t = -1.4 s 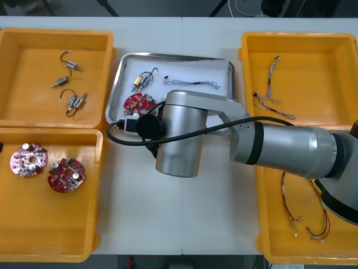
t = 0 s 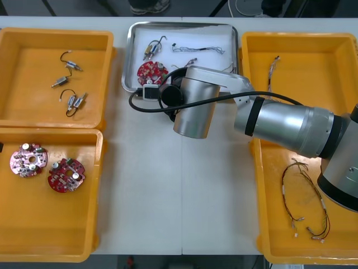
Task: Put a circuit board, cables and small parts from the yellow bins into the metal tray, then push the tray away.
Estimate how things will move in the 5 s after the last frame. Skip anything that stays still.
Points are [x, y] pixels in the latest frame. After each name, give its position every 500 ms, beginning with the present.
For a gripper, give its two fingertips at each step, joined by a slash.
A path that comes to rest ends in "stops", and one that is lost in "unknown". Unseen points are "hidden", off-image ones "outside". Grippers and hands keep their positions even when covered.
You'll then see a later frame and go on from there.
right gripper: [177, 100]/[178, 95] [176, 101]/[177, 96] [194, 106]/[195, 101] [235, 115]/[237, 109] [285, 125]/[285, 120] [328, 139]/[328, 134] [340, 164]/[339, 158] [339, 176]/[339, 170] stops

